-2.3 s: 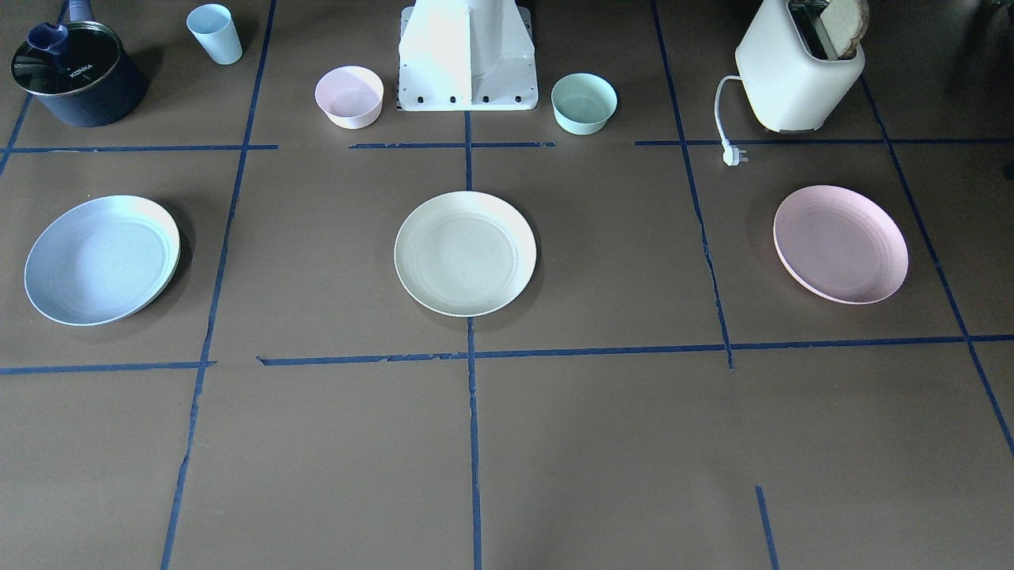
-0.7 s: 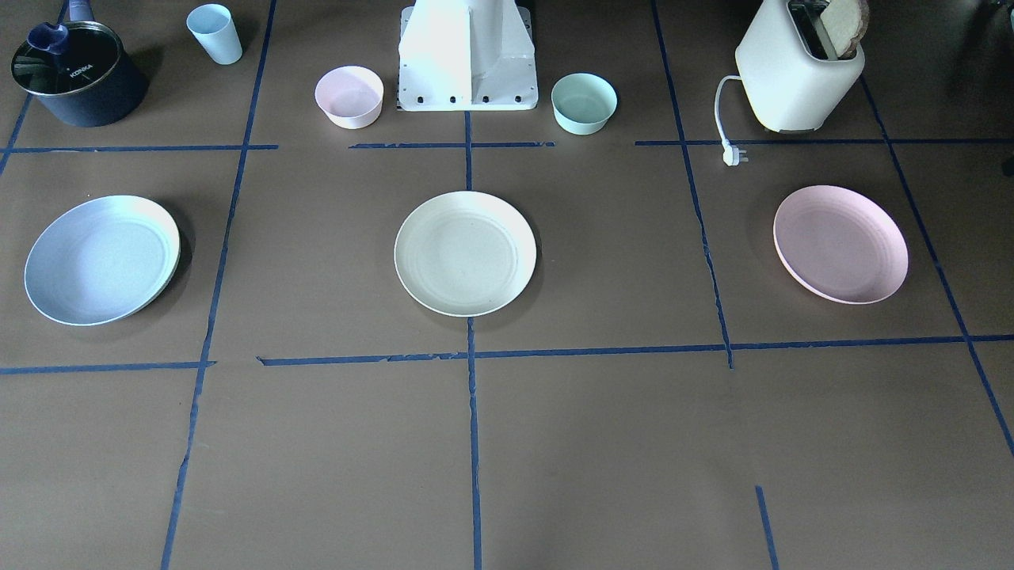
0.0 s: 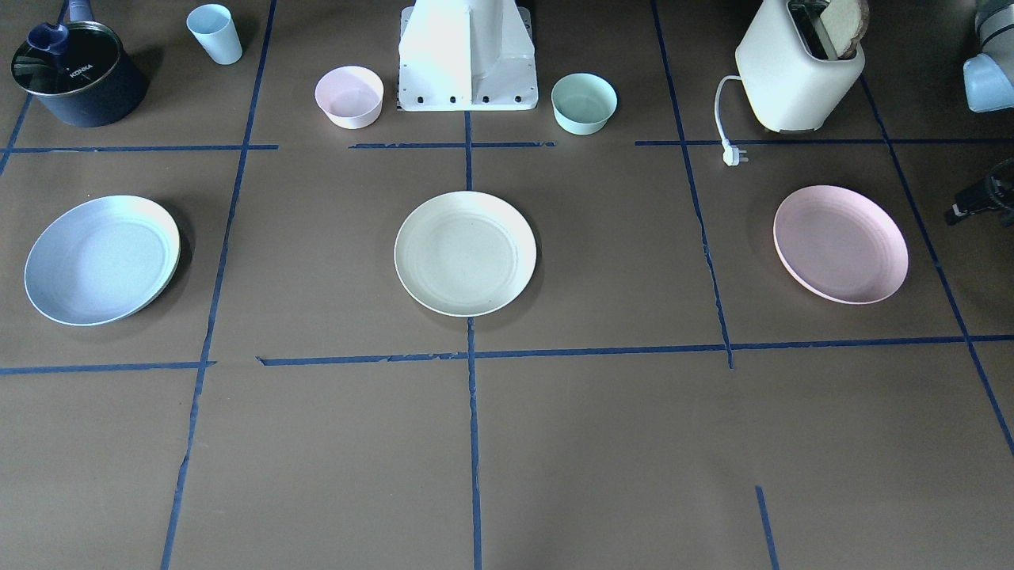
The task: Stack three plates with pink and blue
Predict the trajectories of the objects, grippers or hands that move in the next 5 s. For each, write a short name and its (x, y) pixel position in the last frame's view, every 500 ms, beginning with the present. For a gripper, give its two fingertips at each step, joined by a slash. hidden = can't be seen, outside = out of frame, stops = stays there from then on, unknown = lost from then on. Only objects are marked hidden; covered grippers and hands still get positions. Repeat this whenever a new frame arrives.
pink plate: (840, 244) (840, 244) (828, 243) (789, 240) (747, 237) (624, 229) (501, 220) (469, 238) (465, 250) stops
robot's left gripper: (991, 221)/(942, 220) (933, 233)/(888, 232) (909, 236)/(875, 234) (883, 237)/(879, 237) (803, 234)/(800, 233) (618, 221)/(616, 221) (542, 217)/(539, 216) (551, 224)/(527, 219) (572, 217)/(525, 206) stops
robot's right gripper: outside outside outside outside outside outside outside outside outside (33, 258)/outside (61, 268)/(20, 273)

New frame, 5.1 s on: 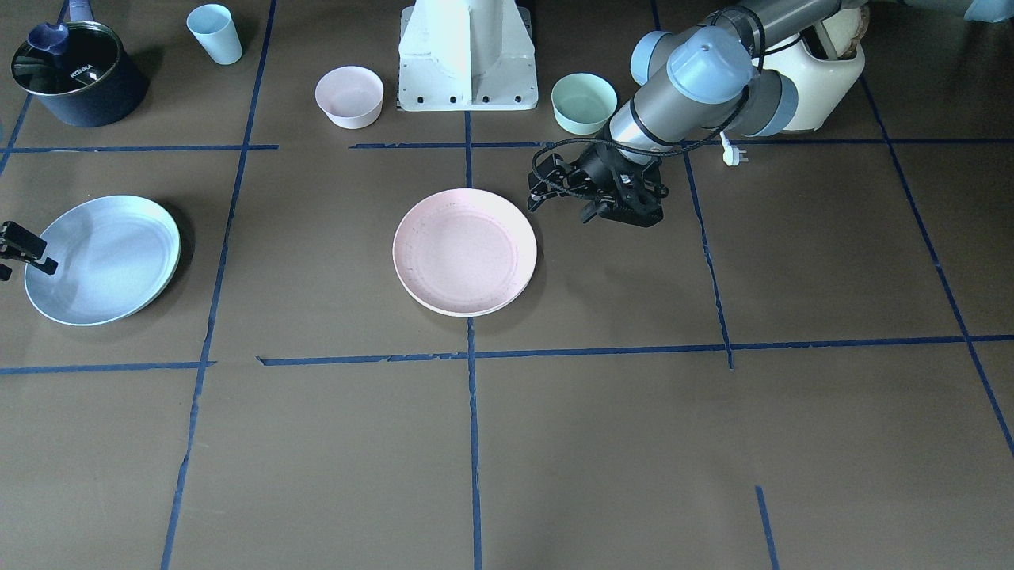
light blue plate: (101, 260) (184, 253) (267, 246) (348, 239) (428, 233) (469, 230) stops
robot's left gripper: (577, 216)/(529, 206) (581, 214)/(533, 203) (627, 195)/(580, 182) (637, 191)/(590, 178) (639, 193)/(593, 180) (648, 196)/(601, 184) (710, 210)/(664, 200) (835, 229)/(781, 218) (1000, 225)/(930, 209) outside/(974, 185) outside/(973, 176)
robot's right gripper: (62, 269)/(24, 273) (62, 271)/(57, 271) (177, 259)/(174, 260) (340, 231)/(337, 231) (403, 220)/(400, 220) (409, 231)/(373, 236) (256, 255)/(211, 259) (67, 254)/(13, 267) outside outside outside

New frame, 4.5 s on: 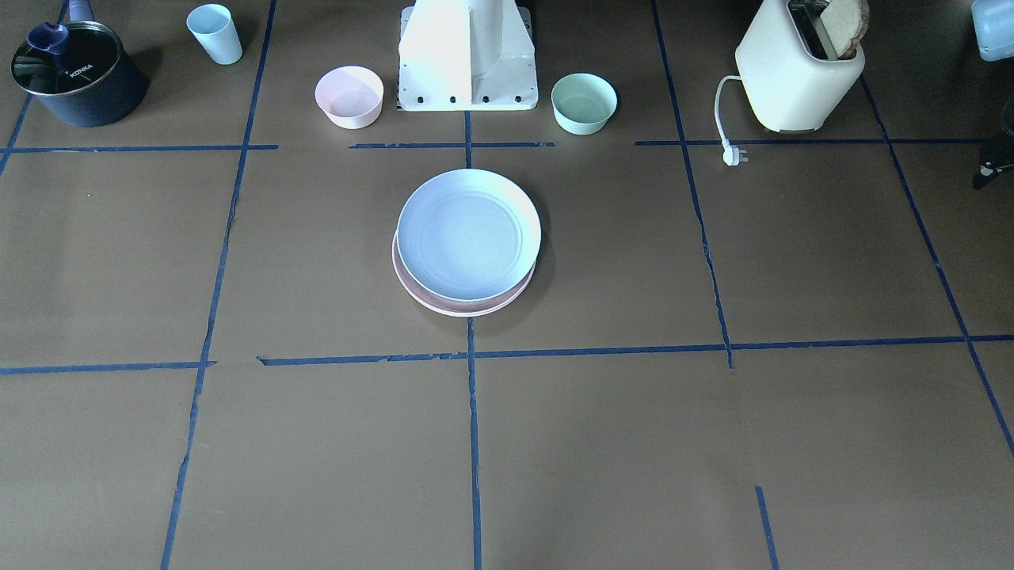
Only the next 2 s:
robot's left gripper: outside/(974, 185) outside/(973, 176) outside/(988, 171) outside/(997, 172) outside/(1010, 173)

